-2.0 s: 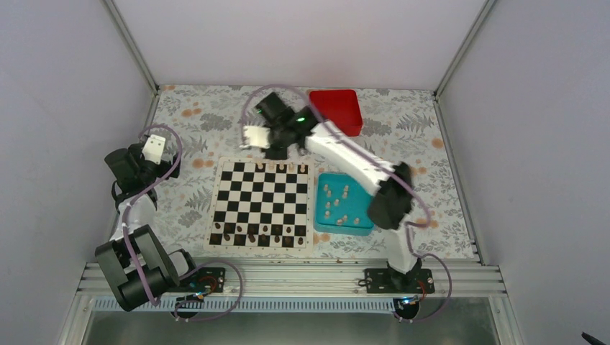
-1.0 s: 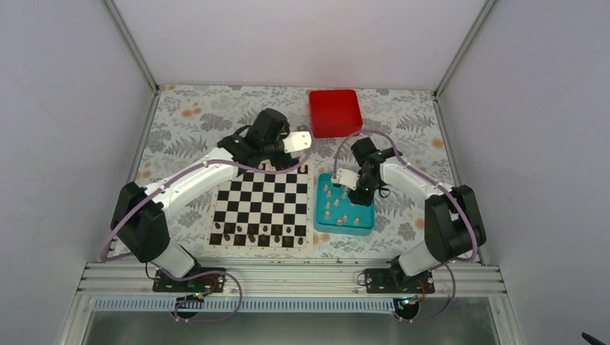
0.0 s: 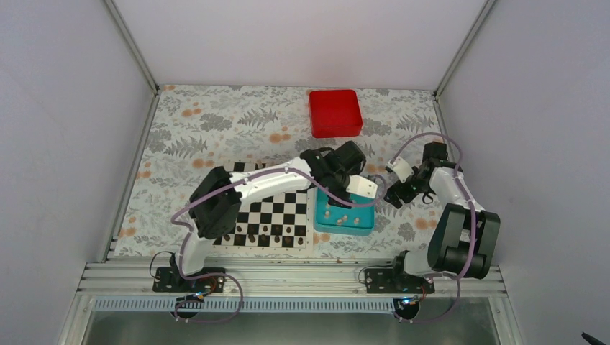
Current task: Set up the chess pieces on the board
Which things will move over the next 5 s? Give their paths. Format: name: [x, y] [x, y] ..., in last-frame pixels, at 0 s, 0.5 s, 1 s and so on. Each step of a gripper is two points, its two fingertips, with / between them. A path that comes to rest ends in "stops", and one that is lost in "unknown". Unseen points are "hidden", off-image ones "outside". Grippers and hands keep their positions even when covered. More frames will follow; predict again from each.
robot's left gripper: [358, 177]/[351, 204] [359, 197]/[351, 216] [357, 200]/[351, 216] [355, 206]/[352, 211] [356, 204]/[355, 207] [321, 161]/[320, 164] [247, 142]/[248, 145] [249, 154]/[250, 157] [249, 162]/[250, 165] [250, 163]/[251, 166] [246, 154]/[250, 166]
robot's right gripper: [385, 198]/[404, 182] [390, 182]/[415, 171] [388, 183]/[412, 172] [387, 183]/[410, 171] [386, 184]/[409, 172] [385, 187]/[408, 175] [385, 188]/[407, 176] stops

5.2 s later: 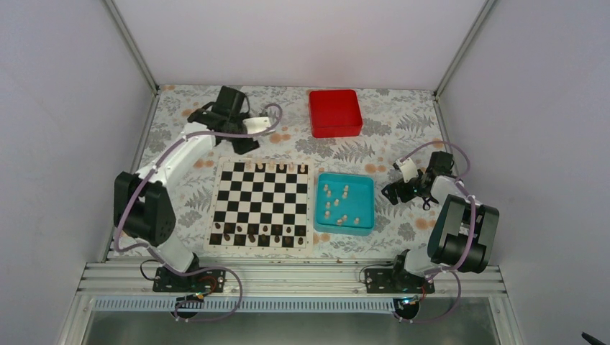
robot's left gripper: [253, 130]/[259, 147] [333, 163]/[329, 183] [329, 204]/[323, 220] [330, 208]/[326, 217] [329, 211]/[326, 219] [329, 213]/[327, 219] [330, 210]/[329, 213] [317, 168]/[317, 172] [230, 132]/[232, 135] [227, 147]/[229, 150] [227, 160]/[228, 162]

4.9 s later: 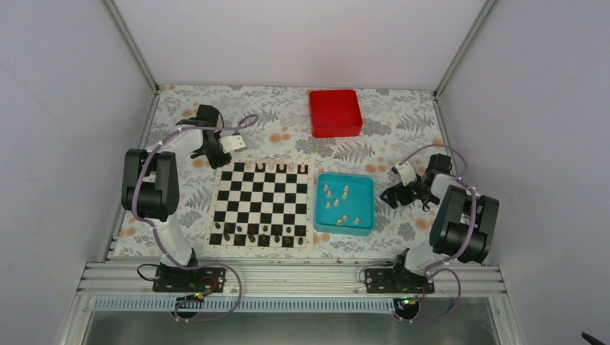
teal tray: [344, 203] [344, 203] [344, 203] [344, 203] [344, 203] [344, 203] [344, 203] [344, 203] [352, 198] [359, 186] [358, 178]
light wooden pawn: [336, 202] [336, 202] [336, 202] [336, 202] [336, 202] [336, 202] [336, 202] [336, 202] [344, 198] [350, 186] [350, 179]
light wooden pawn: [345, 194] [345, 194] [345, 194] [345, 194] [345, 194] [345, 194] [345, 194] [345, 194] [351, 191] [354, 178] [351, 170]
robot's left gripper: [227, 159]/[228, 162] [227, 161]/[228, 163] [226, 161]/[227, 164] [225, 161]/[226, 164] [225, 159]/[227, 165] [216, 126]/[226, 148] [218, 121]/[232, 148] [219, 120]/[234, 147] [232, 123]/[245, 151] [239, 125]/[251, 154] [244, 126]/[255, 155]
robot's right gripper: [382, 197]/[402, 186] [381, 196]/[402, 185] [381, 196]/[401, 185] [381, 195]/[401, 184] [381, 195]/[401, 184] [386, 194]/[405, 183] [382, 181]/[382, 180] [372, 191]/[373, 191] [374, 184]/[375, 183] [373, 160]/[373, 159] [355, 155]/[355, 154]

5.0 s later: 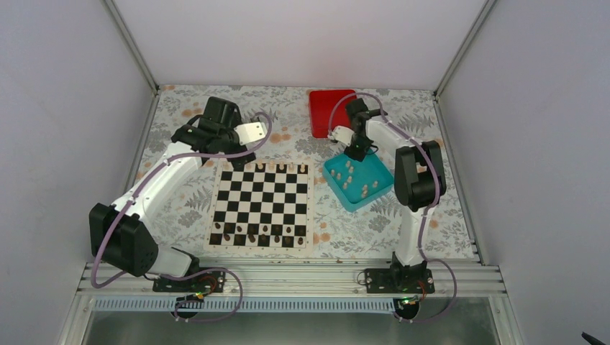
teal tray: [358, 178] [358, 177] [358, 177] [359, 177] [364, 190] [366, 199] [368, 201] stops
light wooden pawn: [350, 179] [350, 179] [350, 179] [350, 179] [354, 191] [356, 200] [358, 203] [359, 205] [359, 205] [359, 205] hidden
light wooden pawn: [351, 170] [351, 170] [351, 170] [352, 171] [358, 182] [360, 190] [361, 193] [361, 194] hidden hidden hidden
robot's left gripper: [242, 125]/[254, 154] [255, 123]/[265, 153] [255, 122]/[266, 151] [254, 123]/[265, 153] [254, 126]/[265, 155] [262, 129]/[271, 159] [315, 136]/[317, 167] [364, 151]/[359, 180] [377, 178]/[368, 205] [378, 181]/[369, 203] [366, 196]/[360, 209]
robot's right gripper: [356, 155]/[356, 154] [355, 145]/[363, 134] [355, 137]/[370, 129] [355, 145]/[367, 140] [356, 160]/[366, 156] [346, 171]/[354, 166] [353, 163]/[364, 155] [388, 166]/[405, 160] [389, 173]/[414, 162] [390, 174]/[415, 163] [394, 168]/[421, 159]

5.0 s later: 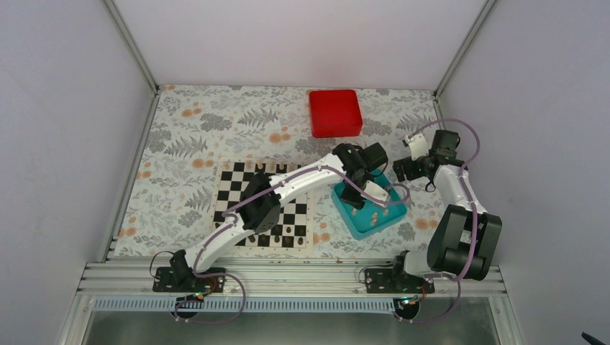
robot's left gripper: [366, 197]/[360, 209] [364, 200]/[360, 209] [363, 202]/[359, 208] [361, 204]/[360, 207] [361, 195]/[360, 197] [288, 168]/[288, 171] [234, 173]/[235, 175] [226, 173]/[227, 175] stops

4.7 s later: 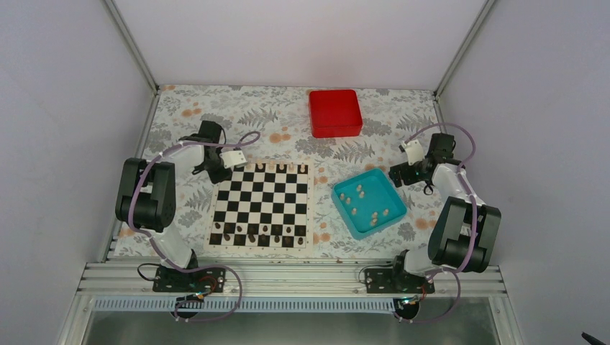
robot's left gripper: [226, 172]/[228, 176] [225, 166]/[227, 173] [224, 138]/[228, 145] [215, 106]/[232, 132] [211, 100]/[231, 125] [211, 106]/[230, 130] stops
robot's right gripper: [390, 175]/[416, 167] [390, 175]/[415, 167] [388, 179]/[413, 169] [375, 188]/[386, 176] [361, 201]/[369, 191] [358, 199]/[363, 193] [362, 195]/[363, 194] [347, 169]/[348, 166] [312, 175]/[313, 172] [300, 176]/[301, 174] [301, 179]/[302, 176]

